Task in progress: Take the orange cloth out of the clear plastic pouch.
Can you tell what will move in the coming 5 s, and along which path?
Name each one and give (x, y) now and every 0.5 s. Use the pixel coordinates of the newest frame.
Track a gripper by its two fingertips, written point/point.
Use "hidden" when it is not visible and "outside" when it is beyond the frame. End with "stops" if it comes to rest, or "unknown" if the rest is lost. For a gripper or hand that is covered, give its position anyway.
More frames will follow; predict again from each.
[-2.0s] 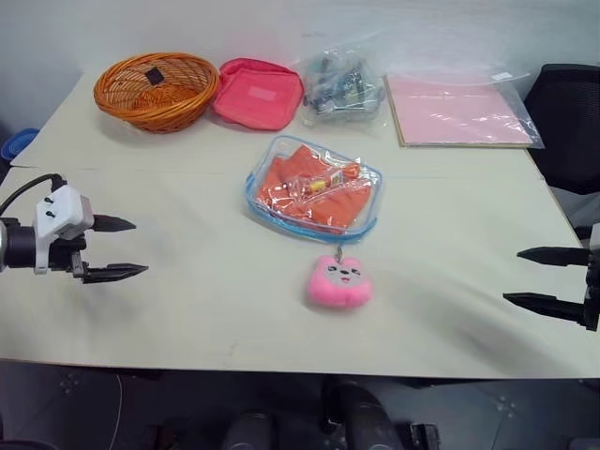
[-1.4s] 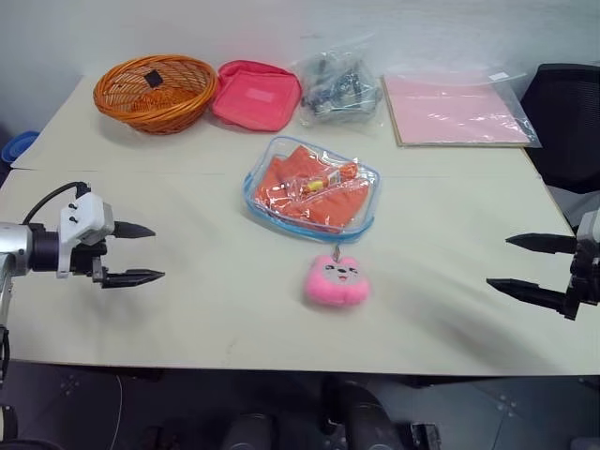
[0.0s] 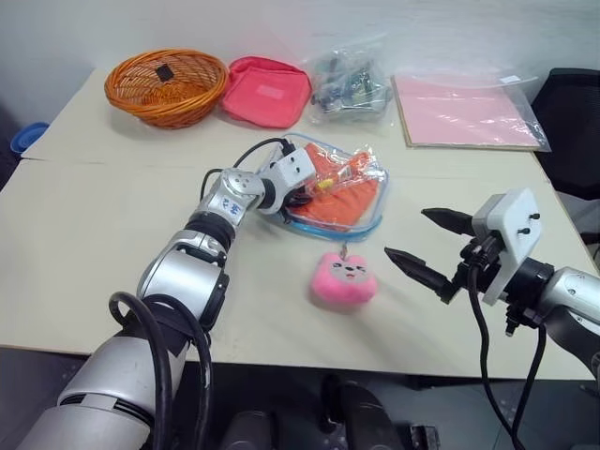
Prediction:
clear plastic pouch with blue trim: (321, 188) (309, 189) (324, 188) (314, 188) (312, 187) (304, 186) (303, 190) (308, 207) (317, 208) (322, 210) (305, 218)
orange cloth: (322, 188) (308, 189) (322, 188) (314, 188) (312, 187) (304, 186) (303, 190) (308, 209) (316, 210) (321, 211) (300, 219)
pink plush keychain: (344, 279) (335, 278) (346, 279) (339, 278) (338, 278) (331, 276) (330, 277) (332, 292) (338, 294) (341, 294) (337, 301)
orange and yellow toy in clear wrapper: (336, 177) (284, 143) (68, 219) (57, 233) hidden hidden hidden hidden (53, 235) (60, 232) (52, 236)
left gripper: (310, 194)/(312, 199) (250, 161)/(249, 166) (35, 244)/(34, 248) (31, 253)/(31, 258) (138, 214)/(146, 238) (218, 195)/(226, 230) (212, 195)/(218, 231) (216, 199)/(220, 234) (252, 205)/(249, 238) (273, 217)/(268, 237) (251, 246)/(251, 252)
right gripper: (421, 212)/(384, 248) (398, 217)/(369, 259) (367, 218)/(349, 262) (361, 214)/(346, 256) (350, 207)/(339, 249) (349, 206)/(340, 238) (342, 236)/(343, 240) (354, 253)/(353, 260) (372, 229)/(367, 258) (397, 213)/(381, 260) (395, 222)/(375, 263)

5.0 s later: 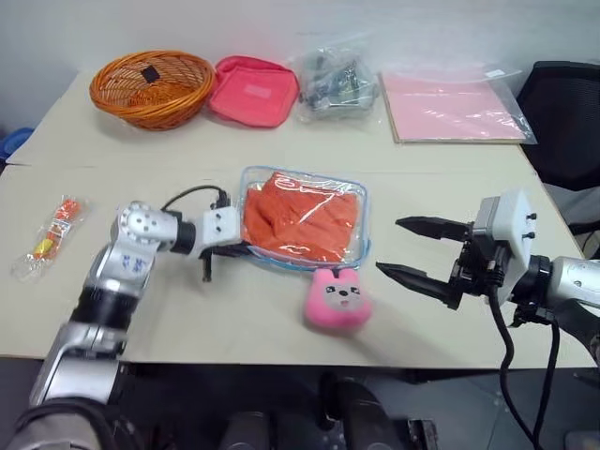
clear plastic pouch with blue trim: (305, 218) (297, 225) (298, 224) (292, 222) (292, 221) (325, 222) (321, 223) (326, 224) (326, 224) (335, 224) (346, 224)
orange cloth: (300, 219) (292, 224) (294, 222) (290, 220) (290, 220) (323, 221) (320, 222) (325, 223) (325, 223) (333, 224) (341, 223)
pink plush keychain: (337, 301) (343, 304) (345, 303) (338, 303) (317, 297) (202, 242) (216, 246) (225, 248) (222, 249) (223, 258) (232, 259)
left gripper: (251, 246)/(251, 252) (249, 253)/(247, 264) (294, 269)/(283, 295) (337, 293)/(322, 321) (308, 294)/(306, 301) (186, 235)/(186, 245) (201, 236)/(205, 256) (257, 202)/(254, 241) (289, 238)/(280, 266) (305, 226)/(307, 232) (322, 223)/(323, 228)
right gripper: (395, 222)/(375, 263) (385, 228)/(372, 270) (367, 231)/(367, 271) (348, 236)/(352, 268) (351, 252)/(353, 257) (382, 264)/(383, 268) (376, 257)/(379, 279) (397, 256)/(383, 299) (406, 257)/(383, 293) (385, 275)/(372, 301) (359, 262)/(354, 276)

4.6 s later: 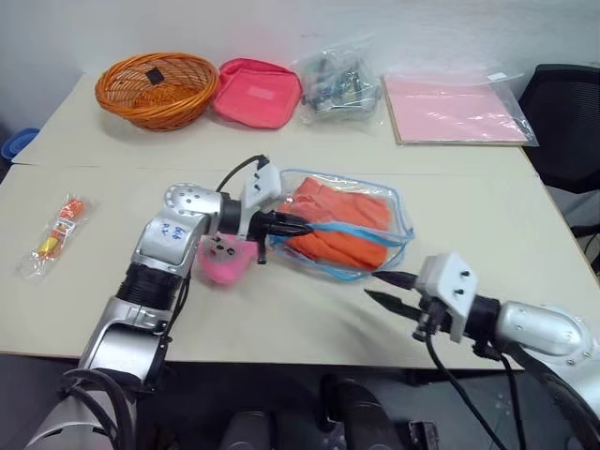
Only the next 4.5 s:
clear plastic pouch with blue trim: (338, 224) (348, 224) (355, 223) (355, 224) (355, 225) (359, 238) (359, 246) (346, 242) (302, 226) (295, 239)
orange cloth: (336, 224) (343, 223) (349, 222) (350, 223) (351, 224) (365, 256) (377, 286) (397, 300) (454, 280) (466, 242)
pink plush keychain: (226, 258) (234, 259) (240, 261) (242, 261) (244, 262) (257, 260) (261, 262) (254, 265) (230, 273) (218, 290)
orange and yellow toy in clear wrapper: (56, 235) (56, 235) (57, 235) (59, 234) (61, 233) (61, 233) (65, 230) (67, 229) (58, 234) (63, 232)
left gripper: (311, 224)/(313, 230) (324, 223)/(326, 228) (335, 223)/(336, 227) (335, 226)/(336, 230) (336, 229)/(337, 233) (344, 210)/(345, 215) (336, 216)/(336, 221) (316, 226)/(316, 230) (277, 218)/(277, 224) (273, 239)/(276, 252)
right gripper: (371, 273)/(364, 290) (356, 260)/(351, 272) (343, 249)/(341, 258) (342, 250)/(340, 258) (341, 250)/(339, 258) (361, 286)/(361, 291) (385, 315)/(386, 321) (418, 320)/(418, 329) (480, 292)/(479, 301) (487, 264)/(485, 270)

